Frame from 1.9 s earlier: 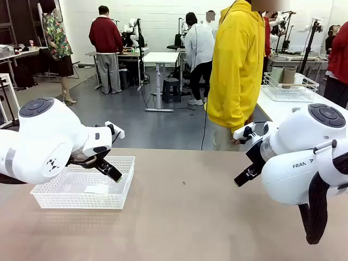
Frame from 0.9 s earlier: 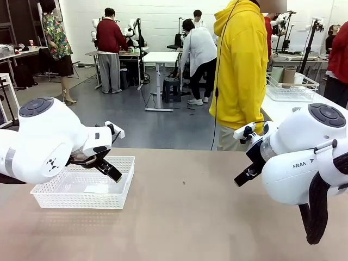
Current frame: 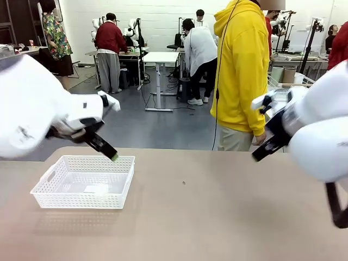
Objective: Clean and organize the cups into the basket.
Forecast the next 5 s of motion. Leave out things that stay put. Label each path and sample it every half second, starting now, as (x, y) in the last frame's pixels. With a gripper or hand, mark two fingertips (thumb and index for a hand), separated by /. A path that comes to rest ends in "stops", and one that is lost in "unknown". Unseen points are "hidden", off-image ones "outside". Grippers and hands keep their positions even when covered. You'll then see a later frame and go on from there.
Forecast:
green cup: (276, 78) (276, 78) (276, 78) hidden hidden hidden (289, 65) (295, 55) (296, 53) (291, 53) (288, 55)
blue cloth: hidden (311, 113) (311, 113) (311, 113) (314, 110) (316, 107) (319, 103) (311, 77) (300, 72) (295, 71) (292, 73)
hand on the left: (258, 141)/(254, 145) (258, 142)/(253, 145) (265, 126)/(262, 128) (300, 104)/(296, 108) (306, 100)/(305, 104) (313, 96)/(313, 100) (319, 91)/(321, 96) (317, 57)/(318, 62) (306, 48)/(310, 52) (296, 46)/(302, 47) (295, 46)/(302, 47)
hand on the right: outside outside outside outside outside outside (290, 54)/(288, 52) (295, 47)/(293, 48) (296, 45)/(294, 47) (289, 47)/(290, 50) outside
robot's left gripper: (114, 159)/(97, 146) (80, 137)/(62, 120) (84, 143)/(67, 127) (48, 102)/(52, 110) outside outside outside stops
robot's right gripper: (275, 146)/(254, 159) (319, 116)/(292, 134) (315, 123)/(289, 138) (331, 136)/(327, 132) outside outside outside outside stops

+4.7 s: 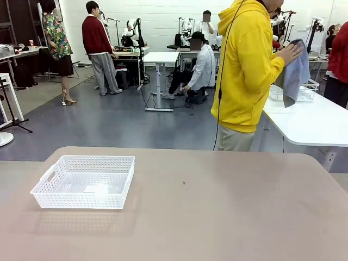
green cup: (288, 54) (288, 55) (288, 57) (288, 59) (280, 62) (278, 64) (278, 62) (280, 60) (282, 62) (284, 64) (287, 68)
blue cloth: (293, 71) (291, 74) (288, 78) (285, 82) (284, 87) (285, 84) (285, 84) (279, 89) (279, 91) (278, 93) (281, 94)
hand on the left: (292, 45)/(300, 45) (296, 47)/(303, 49) (300, 49)/(307, 52) (304, 52)/(310, 56) (293, 59)/(295, 64) (292, 58)/(295, 62) (297, 55)/(301, 59) (298, 58)/(302, 61) (298, 60)/(302, 63) (298, 63)/(302, 65) (292, 60)/(302, 65)
hand on the right: (285, 49)/(288, 51) outside outside outside (277, 56)/(279, 59) outside outside (275, 54)/(275, 50) (277, 56)/(275, 53) (279, 57)/(276, 55) outside

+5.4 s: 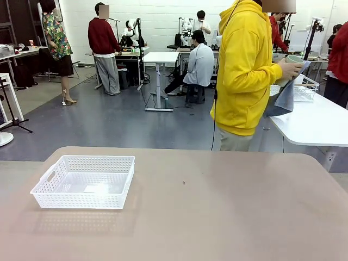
green cup: (289, 71) (314, 107) (298, 140) (283, 174) stops
blue cloth: (282, 95) (285, 96) (285, 97) (284, 97) (282, 98) (279, 98) (275, 97) (275, 94) (277, 96) (279, 97) (285, 97)
hand on the left: (287, 59)/(303, 65) (307, 91)/(323, 100) (295, 121)/(300, 137) (283, 152)/(276, 175) (282, 147)/(277, 152) (258, 150)/(253, 154) (253, 147)/(248, 151) (250, 143)/(245, 147) (252, 144)/(247, 148) (256, 147)/(252, 151) (287, 127)/(283, 134)
hand on the right: outside (299, 68)/(296, 71) (299, 69)/(296, 72) (299, 70)/(296, 73) (296, 70)/(294, 73) (294, 68)/(291, 72) (287, 65)/(285, 70) (285, 63)/(284, 67) (287, 66)/(285, 70) (290, 69)/(288, 73) (299, 70)/(296, 73)
robot's left gripper: outside outside outside outside outside outside (3, 101)/outside (23, 119)/outside (49, 131)/(26, 143) (51, 132)/(28, 143) (49, 136)/(24, 143)
robot's right gripper: outside outside outside outside outside outside outside (345, 154)/outside (323, 161)/(328, 181) (319, 162)/(323, 181) (313, 165)/(318, 184)

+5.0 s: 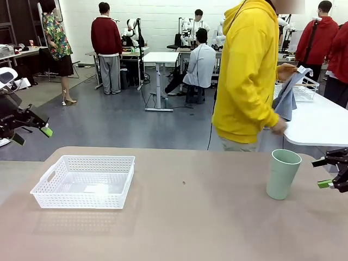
blue cloth: (285, 97) (283, 96) (279, 87) (284, 82) (288, 81) (290, 83) (295, 83) (297, 78) stops
brown cup: hidden (282, 71) hidden hidden hidden hidden (294, 61) hidden hidden hidden hidden
hand on the left: (287, 127)/(283, 134) (294, 73)/(301, 78) (294, 64)/(295, 67) (292, 62)/(294, 65) (293, 62)/(296, 64) (297, 63)/(299, 64) (300, 62)/(302, 64) (296, 53)/(300, 56) (292, 57)/(297, 61) (290, 61)/(296, 66) (289, 62)/(295, 67)
hand on the right: (299, 70)/(296, 73) (293, 66)/(289, 65) (292, 61)/(289, 62) (283, 63)/(284, 64) (282, 63)/(285, 64) (287, 61)/(290, 61) (293, 58)/(295, 58) (287, 57)/(290, 56) stops
robot's left gripper: (49, 136)/(24, 143) (45, 145)/(19, 150) (46, 148)/(20, 152) (46, 148)/(20, 152) (46, 157)/(20, 160) (43, 161)/(17, 161) (50, 163)/(26, 163) (58, 175)/(34, 176) (56, 178)/(42, 178) (55, 178)/(42, 178) (50, 178)/(47, 178)
robot's right gripper: (313, 165)/(318, 184) (300, 164)/(304, 183) (293, 169)/(297, 186) (293, 166)/(298, 184) (291, 168)/(295, 185) (287, 169)/(291, 184) (280, 169)/(284, 184) (278, 169)/(282, 184) (275, 171)/(278, 181) (275, 171)/(278, 181) (275, 174)/(276, 178)

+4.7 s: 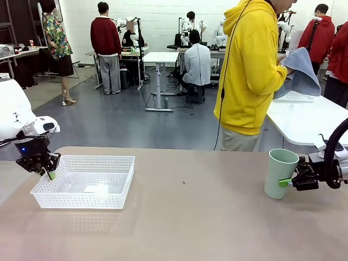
green cup: (281, 173) (281, 170) (284, 162) (293, 134) (292, 115) (286, 112) (281, 115) (283, 115) (276, 119) (252, 137) (229, 160)
white plastic basket: (86, 182) (87, 180) (92, 178) (115, 177) (142, 179) (170, 182) (193, 186) (200, 188) stops
blue cloth: (299, 75) (298, 76) (296, 76) (294, 75) (298, 76) (296, 81) (290, 87) (293, 91) (290, 91) (286, 90) hidden
hand on the left: (289, 63)/(295, 67) (288, 62)/(294, 67) (287, 62)/(293, 67) (292, 60)/(299, 62) (294, 58)/(300, 60) (292, 61)/(296, 64) (290, 66)/(294, 70) (289, 69)/(292, 72) (289, 66)/(293, 69) (289, 66)/(294, 69) outside
hand on the right: (284, 58)/(287, 54) (285, 57)/(292, 52) (285, 57)/(294, 50) (284, 60)/(290, 54) outside outside outside outside outside outside outside
robot's left gripper: (53, 178)/(44, 178) (49, 177)/(47, 178) (54, 174)/(52, 174) (80, 167)/(78, 167) (106, 168)/(104, 168) (135, 166)/(133, 166) (157, 177)/(156, 177) (162, 175)/(161, 175) stops
robot's right gripper: (275, 172)/(278, 181) (275, 171)/(278, 181) (278, 161)/(281, 174) (290, 128)/(291, 143) (287, 110)/(286, 125) (280, 108)/(278, 123) (277, 112)/(275, 128) (280, 113)/(277, 128) (280, 113)/(277, 128) (243, 134)/(245, 152) (229, 158)/(232, 177)

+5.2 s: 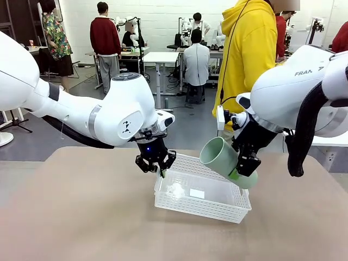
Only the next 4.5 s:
green cup: (228, 163) (228, 164) (220, 179) (213, 182) (215, 190) stops
blue cloth: hidden hidden (298, 78) (296, 78) (295, 79) (291, 82) (288, 85) (284, 89) (278, 94) (275, 95)
brown cup: hidden hidden (285, 61) (285, 61) (287, 61) (288, 62) (288, 64) (288, 65) (290, 68) (291, 88)
hand on the left: outside (289, 57)/(294, 57) (296, 64)/(300, 66) (300, 57)/(304, 59) (300, 57)/(305, 57) (295, 57)/(304, 58) (290, 58)/(303, 59) (284, 59)/(301, 60) (285, 58)/(303, 63) (284, 75)/(298, 80)
hand on the right: outside outside (281, 56)/(279, 54) (281, 54)/(279, 53) (283, 55)/(282, 53) (284, 54)/(283, 52) (284, 52)/(285, 51) (285, 51)/(286, 49) (283, 57)/(286, 55) (283, 63)/(290, 64)
robot's right gripper: (229, 158)/(232, 177) (229, 160)/(232, 179) (220, 174)/(225, 193) (213, 176)/(217, 194) (211, 173)/(215, 193) (210, 161)/(214, 181) (275, 128)/(286, 146) (294, 147)/(305, 163) (303, 140)/(320, 152) outside

